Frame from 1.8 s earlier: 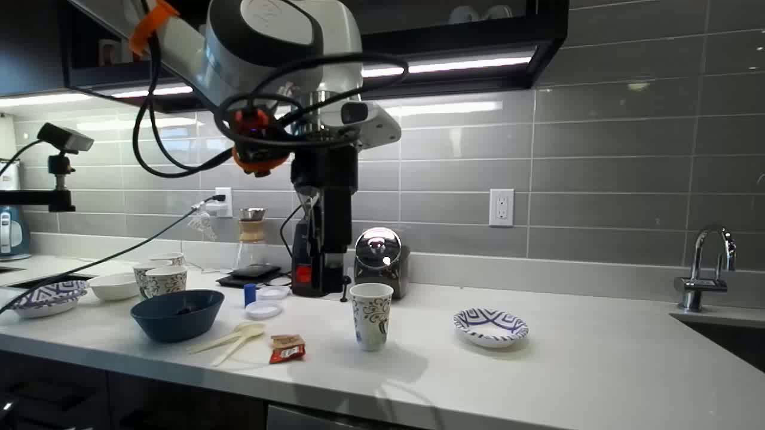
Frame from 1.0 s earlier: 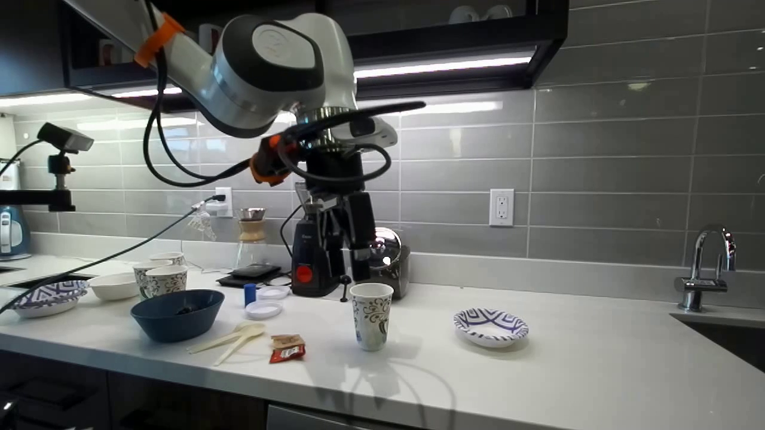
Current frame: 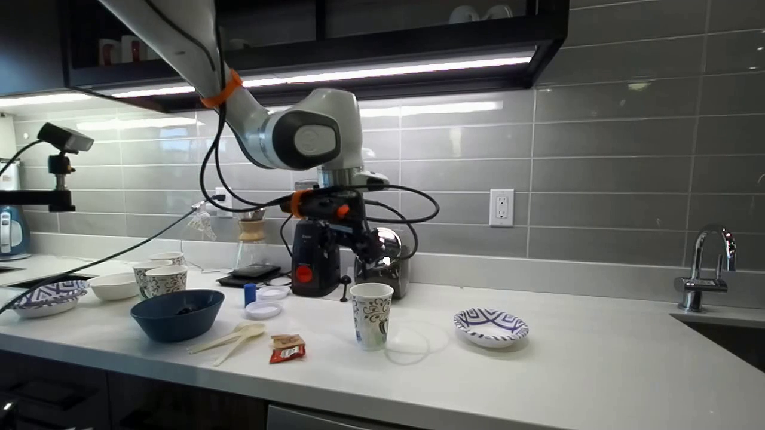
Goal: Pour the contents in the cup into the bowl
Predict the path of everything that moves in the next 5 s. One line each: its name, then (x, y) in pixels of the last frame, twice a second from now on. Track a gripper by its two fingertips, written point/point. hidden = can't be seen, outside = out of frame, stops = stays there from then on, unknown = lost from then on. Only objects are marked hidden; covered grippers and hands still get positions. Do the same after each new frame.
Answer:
patterned paper cup: (372, 317) (372, 317) (372, 317) (376, 309) (392, 275) (404, 270) (416, 265) (428, 261) (446, 263) (461, 265) (467, 265)
gripper: (366, 278)/(335, 269) (363, 289)/(339, 282) (357, 295)/(350, 294) (360, 287)/(359, 286) (375, 254)/(374, 254) (380, 253)/(379, 253) (399, 247)/(397, 246) (421, 242)/(420, 241) (444, 245)/(443, 243) (462, 252)/(462, 250) (466, 252)/(466, 251)

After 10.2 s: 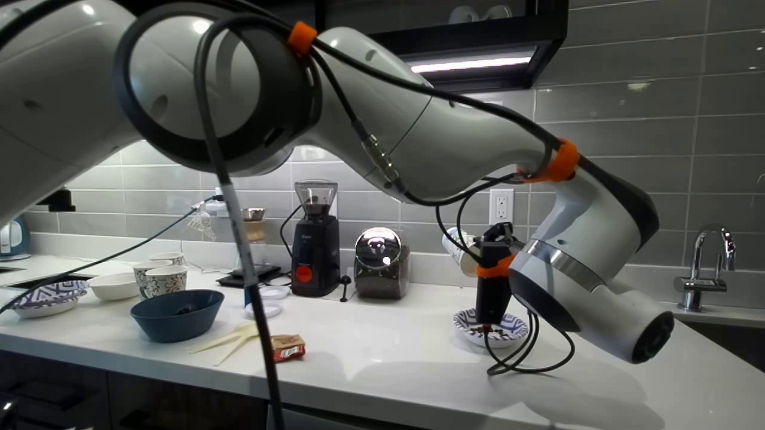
patterned paper cup: (469, 256) (461, 234) (442, 237) (428, 248) (414, 259) (402, 271) (383, 282) (362, 290) (355, 293) stops
gripper: (474, 246)/(474, 244) (464, 216)/(464, 215) (441, 224)/(441, 223) (412, 239)/(411, 238) (396, 237)/(395, 236) (399, 249)/(398, 248) (374, 260)/(373, 260) (352, 269)/(352, 269) (345, 274)/(340, 273) (344, 259)/(323, 259) (363, 226)/(330, 239)

